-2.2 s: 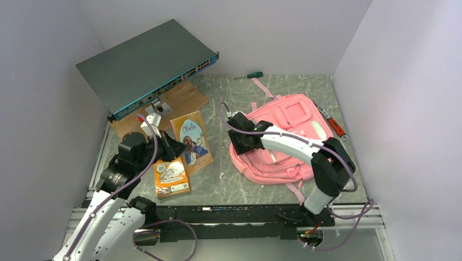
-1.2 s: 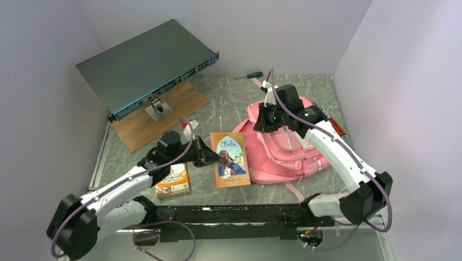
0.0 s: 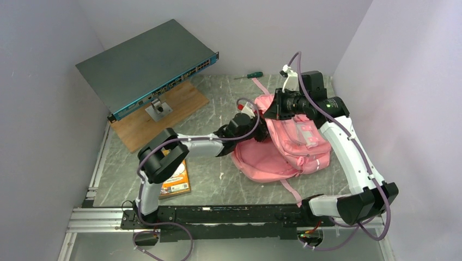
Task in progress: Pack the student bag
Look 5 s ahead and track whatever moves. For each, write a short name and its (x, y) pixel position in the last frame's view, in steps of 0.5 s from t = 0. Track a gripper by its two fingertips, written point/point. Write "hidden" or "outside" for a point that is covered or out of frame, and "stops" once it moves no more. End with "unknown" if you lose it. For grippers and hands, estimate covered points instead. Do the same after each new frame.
thick orange paperback book: (172, 177) (172, 177) (172, 177) (172, 177) (172, 175) (171, 171) (170, 169) (176, 160) (192, 156) (200, 156) (201, 156)
robot's left gripper: (281, 132)/(281, 132) (281, 133)/(289, 127) (263, 146)/(279, 137) (233, 144)/(248, 143) (165, 168)/(186, 162) (119, 159)/(135, 152) (111, 162)/(127, 156) (133, 159)/(154, 155) (165, 162)/(187, 158) (185, 171)/(195, 157) (197, 167)/(198, 164)
robot's right gripper: (264, 115)/(264, 115) (269, 112)/(270, 112) (267, 116)/(268, 116) (260, 124)/(264, 124) (222, 139)/(236, 134) (180, 197)/(185, 176) (167, 197)/(169, 176) (172, 182)/(173, 181) (198, 173)/(198, 173) (203, 172)/(203, 172) (203, 173)/(203, 173)

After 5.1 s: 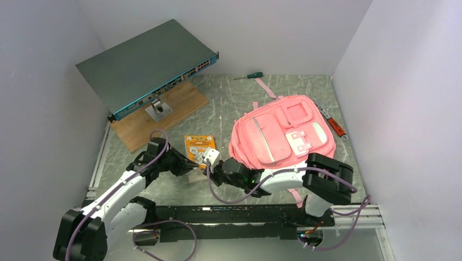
thick orange paperback book: (201, 156) (198, 155) (198, 156) (199, 152) (199, 148) (205, 142) (212, 136) (213, 136) (214, 138) (189, 141) (187, 148)
robot's left gripper: (197, 165)/(197, 165) (197, 159)/(197, 159) (198, 155)/(198, 155) (199, 148)/(199, 148) (201, 147)/(201, 147) (198, 152)/(202, 152) (196, 151)/(203, 149) (200, 139)/(203, 137) (204, 140)/(205, 139) (178, 142)/(181, 142) (183, 152)/(185, 151)
robot's right gripper: (203, 173)/(203, 173) (206, 178)/(216, 165) (210, 155)/(222, 158) (207, 145)/(214, 155) (207, 144)/(207, 148) (215, 136)/(215, 138) (226, 130)/(225, 132) (227, 132)/(226, 134) (227, 135)/(227, 137) (237, 154)/(249, 150) (238, 154)/(246, 150)

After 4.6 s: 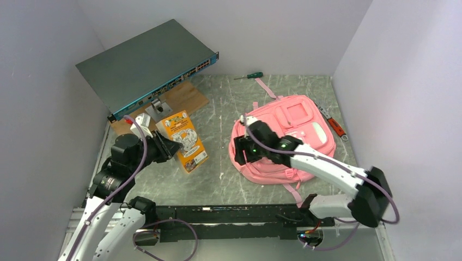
thick orange paperback book: (183, 141) (188, 150) (194, 151) (201, 152) (220, 151) (246, 149) (270, 136) (287, 139) (287, 140) (287, 142) (291, 139)
robot's left gripper: (179, 145)/(181, 144) (182, 152)/(185, 151) (182, 152)/(185, 152) (189, 154)/(191, 153) (219, 156)/(221, 156) (239, 148)/(242, 147) (265, 136)/(267, 134) (284, 140)/(286, 138) (273, 144)/(287, 136) (271, 144)/(276, 141) (284, 136)/(288, 133)
robot's right gripper: (236, 159)/(248, 154) (238, 152)/(245, 149) (237, 152)/(241, 150) (244, 145)/(244, 144) (261, 129)/(262, 129) (272, 115)/(273, 115) stops

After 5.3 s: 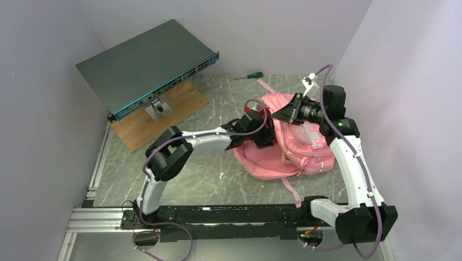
pink backpack: (284, 138) (284, 139) (284, 142) (283, 144) (283, 146) (283, 146) (283, 146) (283, 146) (283, 147) (280, 148) (277, 147)
robot's left gripper: (273, 144)/(284, 138) (281, 149)/(287, 147) (271, 157)/(283, 153) (235, 147)/(247, 152) (224, 133)/(239, 136) (205, 138)/(220, 141) (202, 159)/(216, 162) (206, 163)/(219, 165) (219, 173)/(225, 170) (236, 174)/(239, 172) (234, 168)/(234, 168)
robot's right gripper: (272, 115)/(272, 115) (272, 116)/(272, 116) (272, 118)/(272, 118) (253, 148)/(255, 148) (244, 156)/(255, 156) (238, 121)/(250, 117) (233, 132)/(241, 126) (237, 134)/(244, 129) (237, 133)/(238, 132) (231, 134)/(232, 134) (227, 138)/(227, 138)

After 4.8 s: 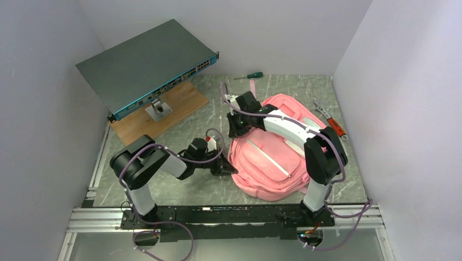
pink backpack: (278, 148) (274, 146) (272, 149) (273, 150) (273, 149) (272, 147) (272, 146) (271, 145) (269, 145) (260, 142) (256, 140)
robot's left gripper: (237, 171)/(237, 171) (229, 167)/(233, 165) (210, 149)/(216, 147) (219, 145)/(229, 134) (241, 138)/(242, 137) (241, 131)/(241, 131) (232, 124)/(239, 120) (211, 147)/(223, 140) (221, 163)/(227, 158) (205, 146)/(206, 145) (208, 151)/(208, 151)
robot's right gripper: (230, 137)/(230, 136) (224, 136)/(224, 135) (222, 144)/(223, 144) (226, 149)/(226, 149) (228, 148)/(228, 147) (221, 166)/(222, 166) (231, 181)/(231, 181) (228, 167)/(228, 167) (227, 169)/(227, 168) (221, 184)/(221, 184) (212, 173)/(218, 172)

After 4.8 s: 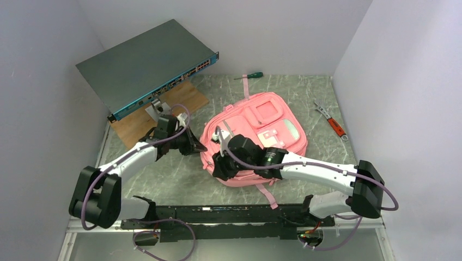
pink backpack: (255, 140) (257, 140) (258, 140) (257, 140) (254, 140) (250, 139) (244, 137) (240, 135) (235, 133) stops
robot's left gripper: (206, 149)/(206, 149) (213, 153)/(213, 153) (215, 153)/(215, 153) (214, 155)/(214, 155) (212, 154)/(212, 154) (204, 145)/(204, 145) (197, 141)/(197, 141) (195, 139)/(195, 139) (188, 137)/(188, 137) stops
robot's right gripper: (213, 175)/(218, 170) (215, 169)/(222, 170) (216, 169)/(222, 170) (217, 170)/(223, 170) (221, 169)/(221, 169) (221, 176)/(222, 176) (252, 184)/(253, 184) (260, 171)/(261, 171) (276, 175)/(276, 175) (257, 171)/(263, 171) (245, 175)/(253, 172)

